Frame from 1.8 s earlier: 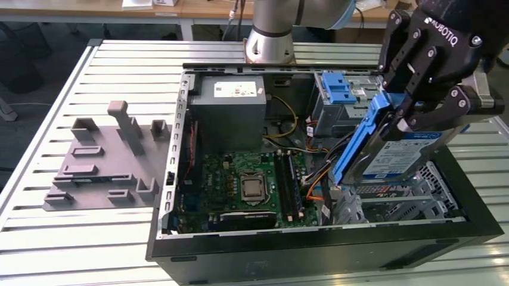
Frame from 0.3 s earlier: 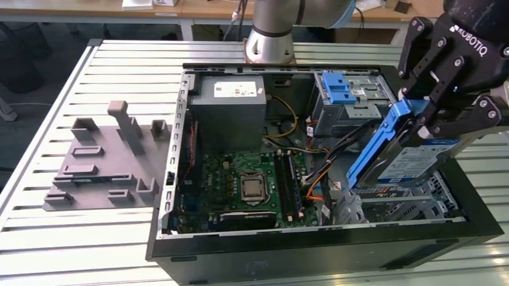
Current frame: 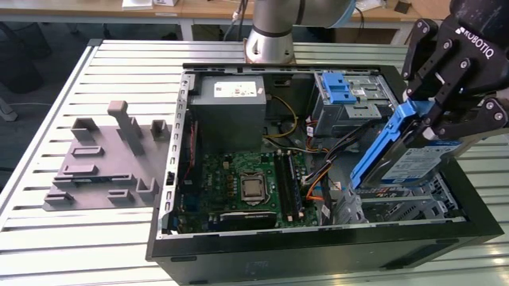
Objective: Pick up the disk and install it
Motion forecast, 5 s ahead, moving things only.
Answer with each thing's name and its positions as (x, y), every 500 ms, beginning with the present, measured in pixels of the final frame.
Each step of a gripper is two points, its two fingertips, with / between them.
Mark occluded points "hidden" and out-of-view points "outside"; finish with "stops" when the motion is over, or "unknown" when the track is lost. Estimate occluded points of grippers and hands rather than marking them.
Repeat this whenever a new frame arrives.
hard disk in blue caddy: (415, 150) (417, 153) (418, 156) (418, 158) (417, 160) (416, 162) (416, 163) (413, 167) (402, 179) (390, 191) (379, 203)
gripper: (402, 123)/(412, 142) (404, 125)/(415, 144) (407, 129)/(418, 148) (408, 131)/(418, 150) (407, 132)/(418, 152) (407, 134)/(418, 153) (406, 137)/(416, 156) (404, 140)/(414, 159) (401, 142)/(412, 163) (397, 145)/(409, 169) (394, 150)/(405, 173)

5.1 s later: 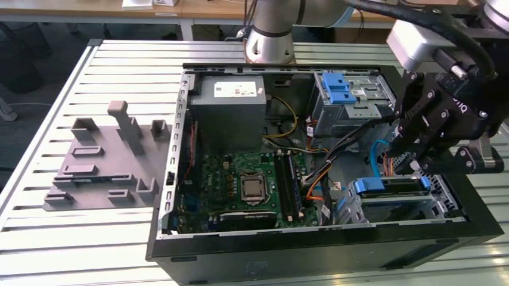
gripper: (394, 152)/(404, 172) (394, 164)/(396, 168) (393, 169)/(393, 170) (392, 171)/(392, 171) (390, 173)/(390, 173) (388, 175)/(388, 176) (386, 177)/(386, 178) (384, 180)/(384, 180) (382, 183)/(382, 183) (380, 185)/(380, 185) (378, 187)/(378, 187)

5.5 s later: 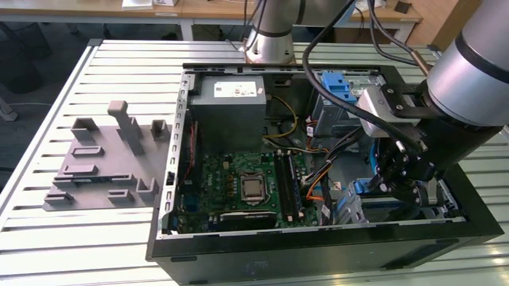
gripper: (377, 189)/(377, 189) (378, 187)/(379, 187) (378, 187)/(379, 187) (380, 185)/(380, 185) (382, 182)/(382, 183) (383, 181)/(384, 181) (384, 180)/(385, 180) (388, 180)/(388, 180) (399, 180)/(399, 180) (402, 177)/(402, 178) (404, 172)/(404, 172)

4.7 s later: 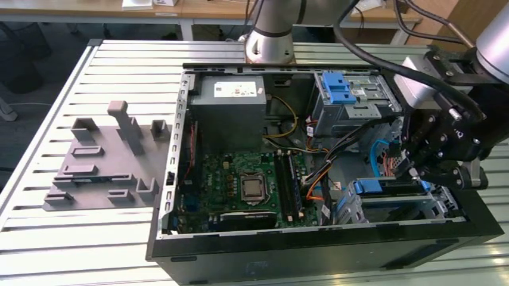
gripper: (403, 175)/(403, 175) (406, 169)/(406, 169) (412, 162)/(412, 163) (410, 157)/(411, 157) (409, 152)/(410, 152) (413, 149)/(414, 150) (415, 148)/(415, 148) (415, 146)/(415, 147) (415, 145)/(415, 146) (415, 145)/(416, 145) (413, 141)/(415, 145)

